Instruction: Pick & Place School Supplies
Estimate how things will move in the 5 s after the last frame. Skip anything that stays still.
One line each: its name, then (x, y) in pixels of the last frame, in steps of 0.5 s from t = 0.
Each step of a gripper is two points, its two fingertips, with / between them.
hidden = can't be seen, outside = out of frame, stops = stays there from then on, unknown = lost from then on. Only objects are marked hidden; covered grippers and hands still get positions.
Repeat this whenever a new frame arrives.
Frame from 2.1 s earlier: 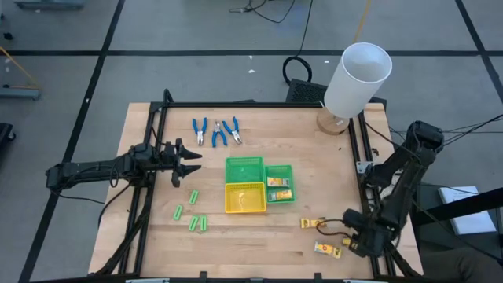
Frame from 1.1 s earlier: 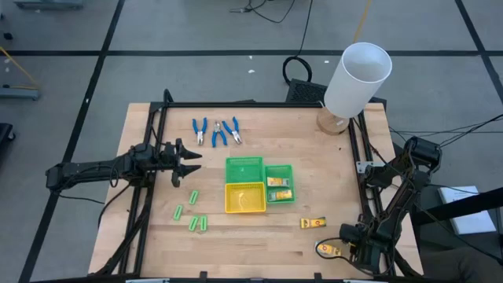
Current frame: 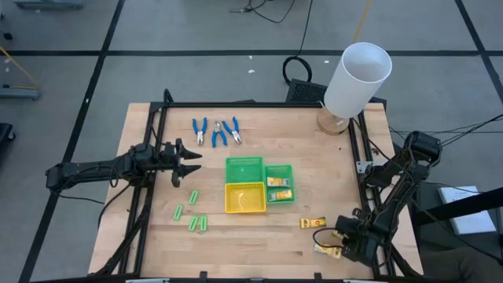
yellow glue tube: (343, 237) (330, 226) (313, 222) (296, 207) (284, 193) (280, 183) (279, 175) (281, 176) stops
robot's right gripper: (339, 232)/(341, 225) (325, 229)/(326, 223) (306, 226)/(306, 218) (290, 211)/(290, 204) (278, 195)/(279, 188) (275, 183)/(276, 177) (274, 176)/(276, 170) (278, 176)/(279, 170) stops

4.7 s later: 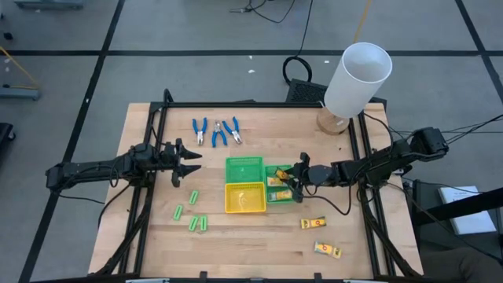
robot's right gripper: (279, 177)/(280, 171) (279, 177)/(280, 171) (279, 177)/(280, 171) (279, 178)/(281, 171) (279, 179)/(281, 170) (280, 186)/(281, 177) (292, 202)/(291, 192) (313, 230)/(311, 220) (326, 272)/(321, 259) (330, 258)/(330, 247) (328, 256)/(328, 245)

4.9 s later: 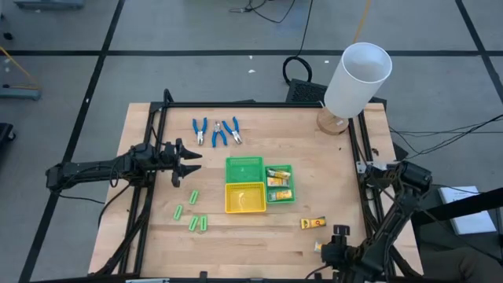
yellow glue tube: (328, 250) hidden hidden hidden hidden hidden (319, 255) (312, 254) (299, 248) (288, 242) (281, 226)
robot's right gripper: (328, 254)/(329, 243) (330, 255)/(329, 244) (331, 255)/(330, 246) (331, 255)/(331, 246) (331, 256)/(331, 247) (328, 256)/(328, 248) (321, 262)/(319, 253) (310, 260)/(308, 251) (293, 251)/(291, 243) (281, 246)/(279, 239) (274, 230)/(272, 223)

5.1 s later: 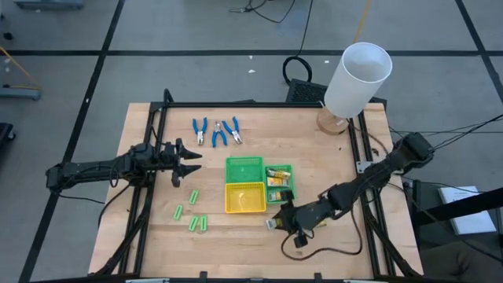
yellow glue tube: (280, 223) (278, 200) (279, 187) (280, 182) (281, 182) (281, 182) (281, 182) (281, 189) stops
robot's right gripper: (273, 227)/(271, 219) (272, 204)/(271, 196) (272, 188)/(272, 181) (275, 185)/(276, 178) (277, 185)/(278, 179) (276, 185)/(277, 179) (276, 186)/(277, 178) (276, 186)/(277, 177) (284, 215)/(282, 203) (304, 268)/(296, 251) (310, 234)/(309, 218)

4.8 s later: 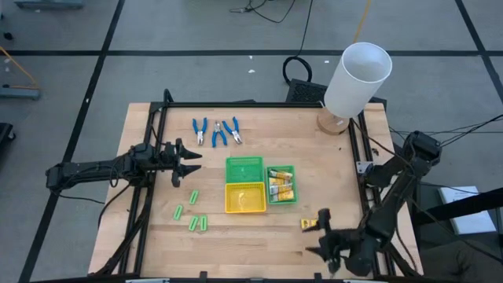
robot's right gripper: (306, 249)/(303, 232) (315, 227)/(314, 213) (317, 226)/(316, 212) (315, 232)/(314, 218) (315, 223)/(316, 210) (315, 226)/(315, 213) stops

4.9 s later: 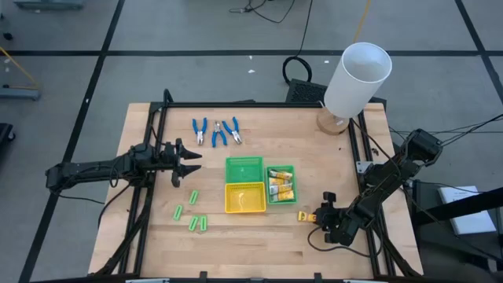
yellow glue tube: (310, 218) (309, 220) (308, 223) (302, 226) (294, 221) (287, 209) (281, 194) (278, 182) stops
robot's right gripper: (314, 223)/(314, 215) (313, 224)/(313, 217) (311, 229)/(309, 221) (305, 232)/(303, 224) (295, 227)/(294, 219) (287, 214)/(287, 206) (280, 199)/(280, 191) (277, 184)/(279, 177) (280, 183)/(282, 176) stops

